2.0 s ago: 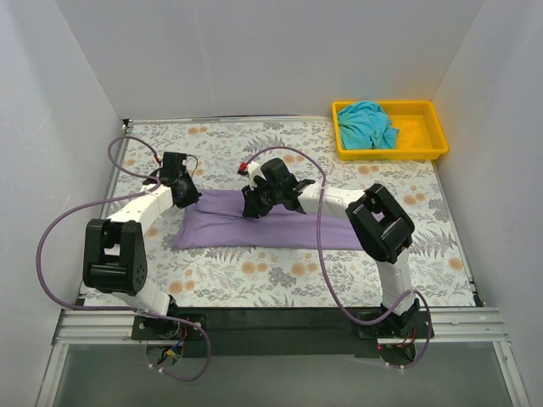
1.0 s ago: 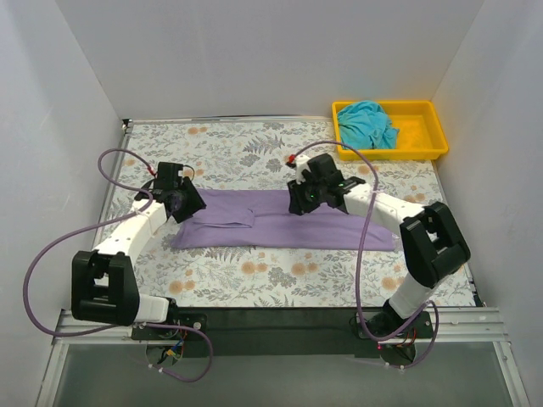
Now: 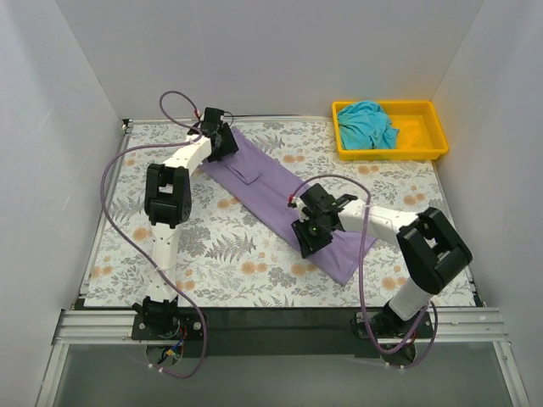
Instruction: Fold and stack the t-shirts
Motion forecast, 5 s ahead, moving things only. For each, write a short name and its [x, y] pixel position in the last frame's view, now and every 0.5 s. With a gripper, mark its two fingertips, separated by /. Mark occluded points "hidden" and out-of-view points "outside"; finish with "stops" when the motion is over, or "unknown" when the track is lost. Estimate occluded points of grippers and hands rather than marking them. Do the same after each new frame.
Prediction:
purple t-shirt: [287, 205] [285, 206] [283, 206] [277, 207] [260, 206] stops
robot's left gripper: [218, 159]/[233, 153] [208, 158]/[224, 152] [212, 169]/[228, 163] [213, 165]/[230, 159] [222, 148]/[239, 144] [201, 148]/[229, 137] [193, 204]/[219, 190] [210, 252]/[229, 234] [223, 274]/[236, 265] [234, 283]/[246, 278] [238, 285]/[246, 281]
robot's right gripper: [303, 257]/[311, 252] [291, 256]/[299, 250] [314, 259]/[322, 253] [302, 276]/[309, 269] [246, 277]/[254, 271] [263, 250]/[274, 241] [298, 258]/[323, 249] [295, 263]/[315, 257] [297, 271]/[313, 267] [295, 270]/[308, 268] [298, 272]/[304, 271]

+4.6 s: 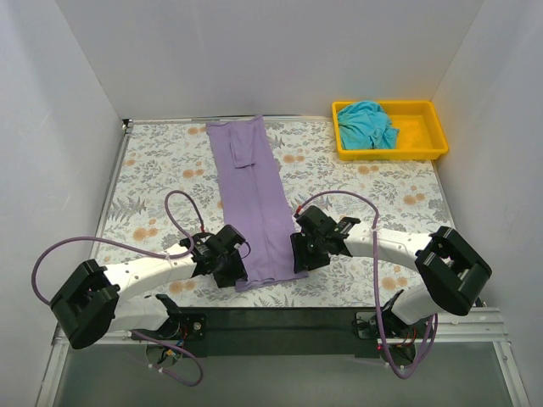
purple t-shirt: [256, 204] [257, 208] [258, 211] [257, 204] [254, 192] stops
robot's left gripper: [235, 284]/[247, 278] [240, 285]/[244, 283] [240, 308]/[243, 307] [232, 237]/[235, 236] [224, 205]/[227, 204] [224, 202]/[226, 201] [212, 209]/[234, 202] [234, 208]/[240, 205] [246, 234]/[250, 232] [244, 240]/[249, 238] [239, 213]/[246, 210]
robot's right gripper: [295, 271]/[307, 269] [300, 273]/[302, 273] [315, 293]/[316, 293] [294, 219]/[295, 218] [288, 193]/[288, 193] [286, 192]/[287, 191] [282, 194]/[290, 191] [262, 198]/[269, 195] [255, 212]/[260, 210] [258, 179]/[264, 178] [277, 183]/[284, 181]

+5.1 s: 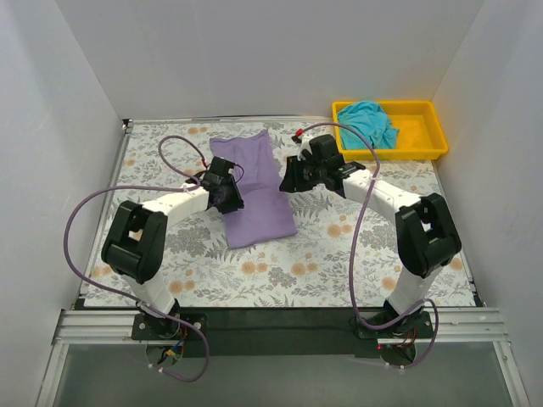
purple t-shirt: [254, 189] [252, 187] [252, 187] [252, 187] [252, 187] [252, 187] [252, 187] [252, 187] [252, 187] [252, 187] [259, 213]
robot's left gripper: [236, 209]/[243, 206] [228, 180]/[236, 176] [237, 227]/[241, 225] [237, 232]/[239, 231] [234, 235]/[237, 233] [215, 234]/[235, 222] [215, 245]/[234, 236] [218, 245]/[237, 238] [220, 245]/[236, 240] [233, 242]/[236, 240] [235, 252]/[238, 251]
robot's right gripper: [280, 188]/[287, 187] [276, 201]/[282, 200] [247, 224]/[251, 224] [264, 230]/[264, 230] [293, 224]/[295, 224] [292, 217]/[303, 215] [285, 226]/[298, 223] [285, 230]/[298, 227] [285, 231]/[293, 229] [286, 231]/[287, 230] [290, 243]/[291, 243]

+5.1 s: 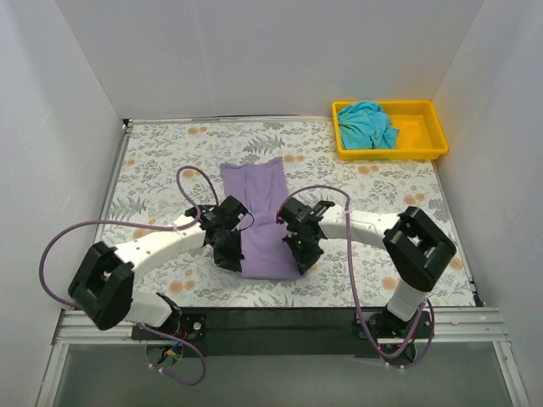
purple t-shirt: [261, 220] [265, 224] [268, 228] [270, 229] [269, 226] [268, 223] [266, 221] stops
robot's left gripper: [237, 271]/[241, 270] [243, 302]/[246, 301] [237, 254]/[240, 253] [233, 232]/[237, 231] [229, 214]/[232, 212] [228, 212]/[230, 211] [214, 209]/[236, 199] [233, 216]/[245, 212] [237, 195]/[248, 191] [231, 179]/[244, 173] [233, 196]/[239, 192]
robot's right gripper: [302, 272]/[303, 272] [317, 287]/[318, 286] [308, 237]/[309, 236] [301, 212]/[302, 211] [293, 195]/[294, 195] [288, 196]/[289, 195] [287, 190]/[296, 186] [279, 202]/[287, 197] [274, 192]/[281, 190] [260, 178]/[266, 178] [270, 186]/[276, 187]

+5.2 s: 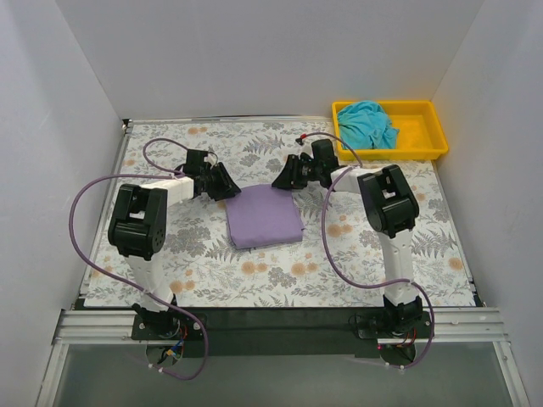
purple t-shirt: [264, 216] [264, 216] [262, 216] [262, 218] [261, 218] [261, 218] [262, 218] [265, 217] [267, 216] [264, 209] [198, 167]
robot's left gripper: [233, 195]/[240, 190] [244, 195]/[254, 190] [246, 245]/[250, 242] [233, 238]/[240, 234] [222, 241]/[229, 236] [230, 237]/[236, 233] [219, 235]/[235, 225] [218, 240]/[239, 228] [233, 238]/[249, 230] [238, 226]/[241, 224] [175, 182]/[178, 181]
robot's right gripper: [273, 184]/[278, 186] [266, 201]/[271, 201] [283, 234]/[285, 235] [265, 225]/[267, 224] [248, 244]/[250, 244] [281, 228]/[284, 228] [295, 229]/[301, 228] [308, 227]/[328, 223] [326, 216]/[354, 210] [339, 219]/[368, 212] [342, 210]/[373, 201]

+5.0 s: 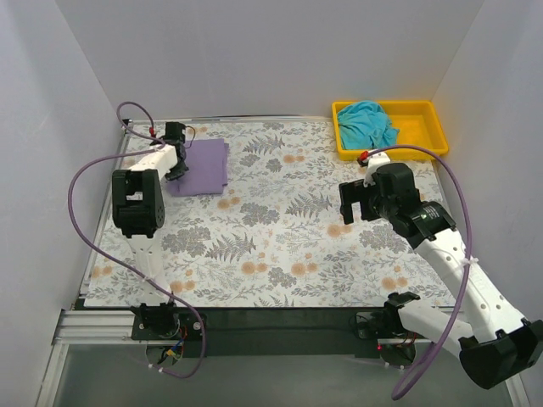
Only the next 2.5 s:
purple t-shirt: [198, 167] [158, 148] [152, 148] [148, 148] stops
robot's left gripper: [170, 180]/[173, 179] [133, 160]/[136, 159] [113, 154]/[129, 153] [119, 154]/[144, 142] [112, 152]/[140, 129] [121, 209]/[149, 186]
robot's right gripper: [342, 209]/[373, 200] [338, 202]/[368, 194] [334, 194]/[364, 186] [350, 183]/[385, 177] [388, 191]/[429, 189] [394, 208]/[435, 204]

